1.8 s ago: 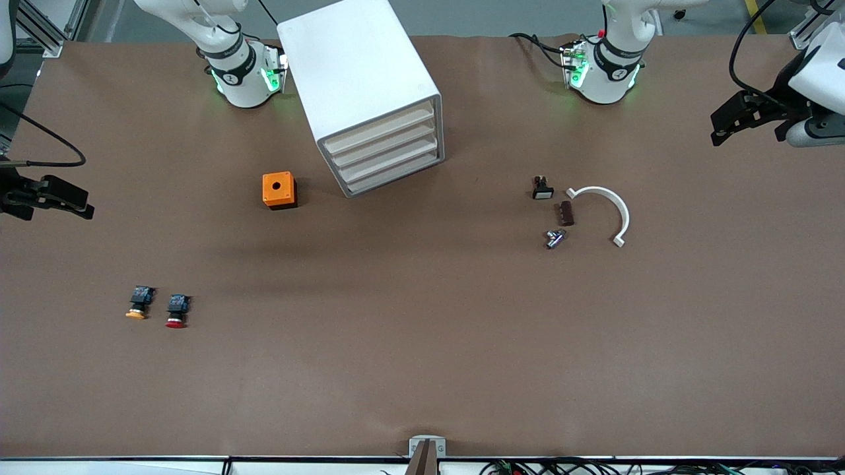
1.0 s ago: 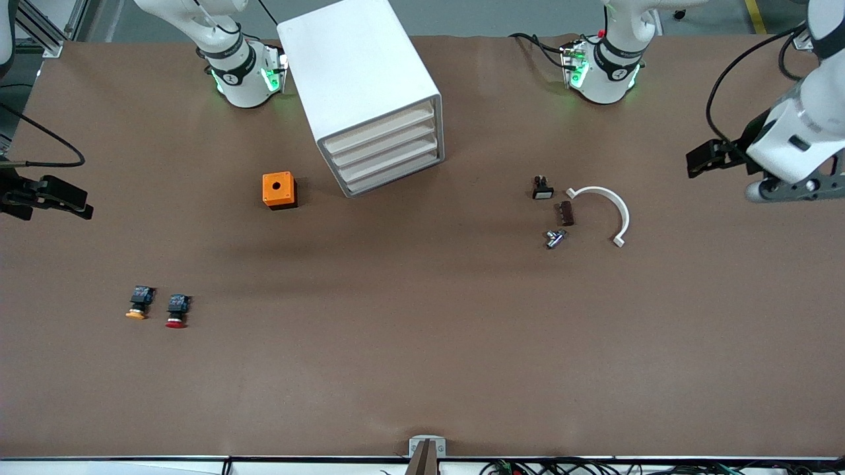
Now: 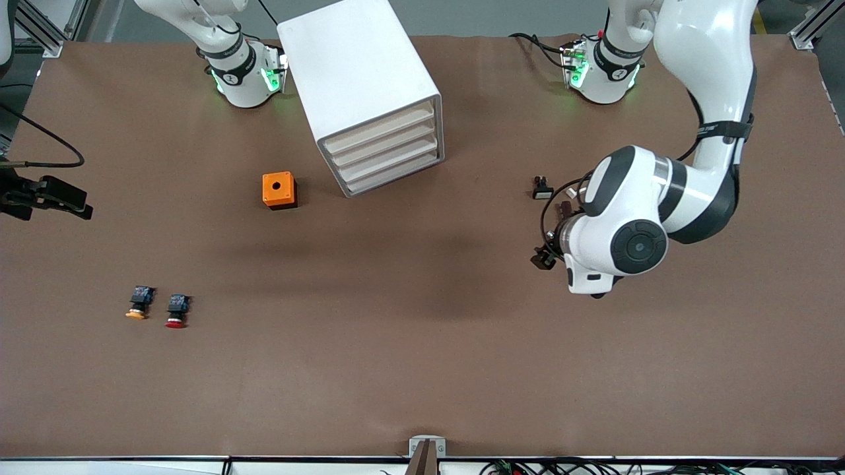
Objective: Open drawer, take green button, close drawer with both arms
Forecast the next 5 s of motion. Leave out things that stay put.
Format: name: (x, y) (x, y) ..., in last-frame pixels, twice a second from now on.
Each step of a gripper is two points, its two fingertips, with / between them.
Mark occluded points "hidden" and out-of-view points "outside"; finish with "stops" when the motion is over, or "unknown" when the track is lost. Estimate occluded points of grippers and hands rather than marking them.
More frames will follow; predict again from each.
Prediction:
white drawer: (375, 129) (375, 129) (375, 129) (375, 129) (375, 129) (375, 129) (375, 129) (378, 135) (389, 159) (399, 179) (401, 185)
robot's left gripper: (538, 250)/(565, 219) (495, 245)/(508, 208) (482, 244)/(491, 208) (454, 225)/(454, 190) (426, 196)/(424, 164) (407, 172)/(404, 145) (403, 164)/(400, 147) (400, 154)/(399, 150) (418, 187)/(418, 184) (428, 212)/(427, 204) (447, 246)/(443, 216)
robot's right gripper: (33, 215)/(89, 214) (32, 215)/(89, 214) (68, 214)/(123, 216) (101, 205)/(152, 215) (126, 212)/(174, 224) (171, 205)/(217, 221) (229, 183)/(271, 207) (279, 168)/(316, 197) (325, 169)/(356, 200) (364, 172)/(390, 204) (376, 182)/(398, 213)

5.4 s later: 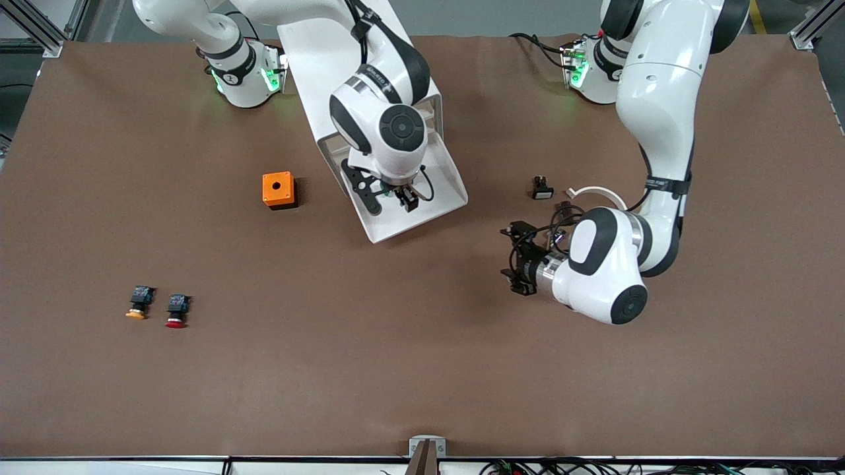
white drawer: (401, 185) (401, 185) (401, 185) (401, 185) (401, 185) (401, 185) (401, 185) (401, 185) (401, 185) (393, 168) (381, 143)
green button: hidden hidden hidden hidden hidden (407, 202) (353, 211) (262, 236) (196, 268) (189, 289) (191, 307)
robot's left gripper: (502, 268)/(501, 231) (561, 285)/(566, 246) (579, 287)/(596, 249) (589, 289)/(611, 253) (584, 290)/(606, 255) (570, 288)/(594, 254) (508, 281)/(540, 257) (450, 258)/(485, 244) (426, 243)/(459, 231) (403, 219)/(435, 208) (385, 191)/(415, 179)
robot's right gripper: (382, 170)/(402, 201) (390, 167)/(410, 197) (389, 169)/(408, 198) (393, 170)/(411, 197) (399, 179)/(408, 193) (406, 184)/(415, 198) (356, 195)/(369, 209) (262, 215)/(282, 222) (190, 251)/(211, 254) (179, 279)/(199, 280) (186, 293)/(204, 294)

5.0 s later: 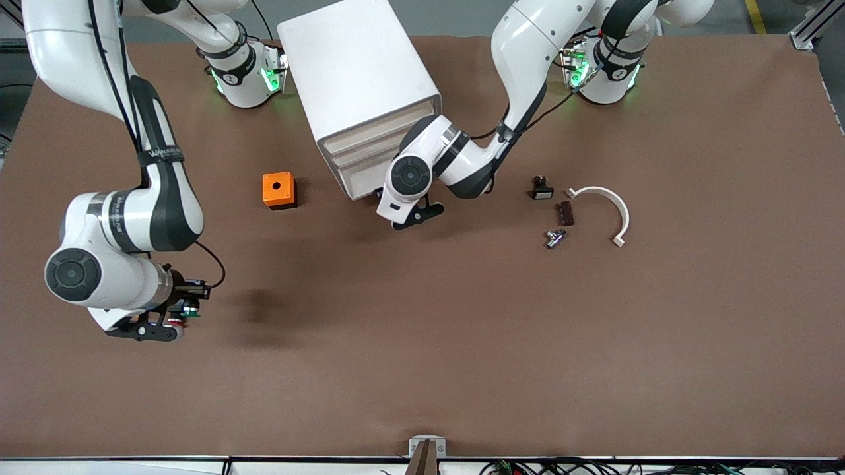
green button: (190, 306) (201, 314) (209, 316) (209, 316) (214, 313) stops
robot's left gripper: (385, 192)/(416, 180) (378, 177)/(407, 163) (382, 184)/(410, 168) (440, 254)/(471, 237) (534, 299)/(572, 282) (599, 281)/(645, 264) (700, 237)/(753, 227) (712, 186)/(768, 180) (709, 155)/(765, 151) (698, 143)/(755, 141) (701, 135)/(758, 133)
robot's right gripper: (185, 292)/(204, 294) (195, 303)/(213, 305) (201, 305)/(218, 307) (201, 307)/(218, 309) (203, 305)/(220, 306) (204, 304)/(222, 305) (182, 299)/(220, 302) (164, 279)/(207, 279) (120, 261)/(164, 255) (90, 232)/(139, 227) (70, 222)/(120, 218)

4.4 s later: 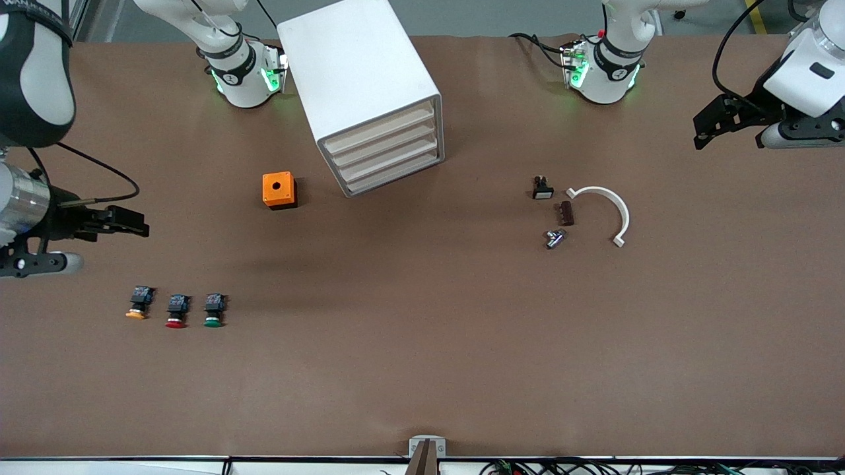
robot's left gripper: (697, 146)/(754, 144) (701, 136)/(758, 134) (702, 134)/(760, 131) (702, 134)/(759, 132) (699, 139)/(756, 137) (700, 142)/(757, 139) (698, 154)/(753, 151) (703, 155)/(760, 152) (716, 154)/(773, 150) (722, 159)/(779, 154) (721, 160)/(779, 155)
robot's right gripper: (98, 236)/(146, 231) (71, 226)/(122, 223) (52, 208)/(104, 206) (51, 208)/(104, 205) (50, 208)/(103, 205) (50, 207)/(103, 205) (50, 207)/(103, 205) (49, 207)/(102, 205) (48, 207)/(101, 205) (60, 192)/(113, 190) (51, 171)/(106, 168)

